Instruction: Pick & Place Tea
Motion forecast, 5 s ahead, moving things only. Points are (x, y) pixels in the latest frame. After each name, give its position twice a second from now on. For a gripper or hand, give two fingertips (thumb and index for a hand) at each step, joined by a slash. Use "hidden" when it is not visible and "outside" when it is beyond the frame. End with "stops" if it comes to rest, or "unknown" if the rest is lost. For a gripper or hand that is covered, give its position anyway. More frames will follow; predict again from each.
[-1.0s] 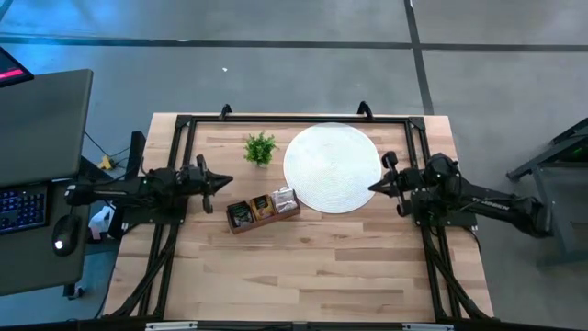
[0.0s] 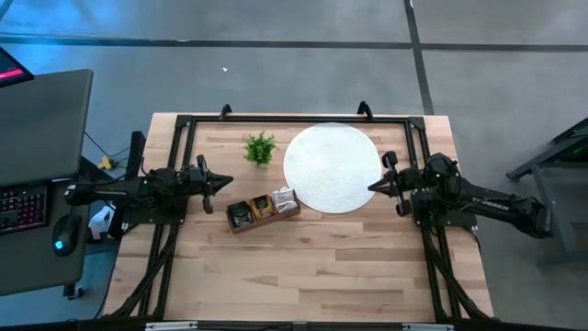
robot's right gripper: (368, 189)/(368, 188) (366, 186)/(366, 185) (362, 176)/(362, 174) stops

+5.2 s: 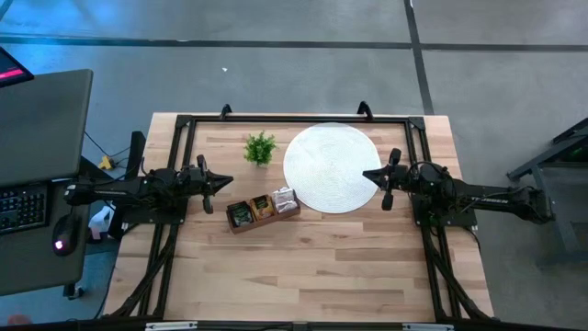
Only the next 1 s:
human hand: (10, 320)/(20, 315) (30, 279)/(45, 278) (51, 238)/(69, 241)

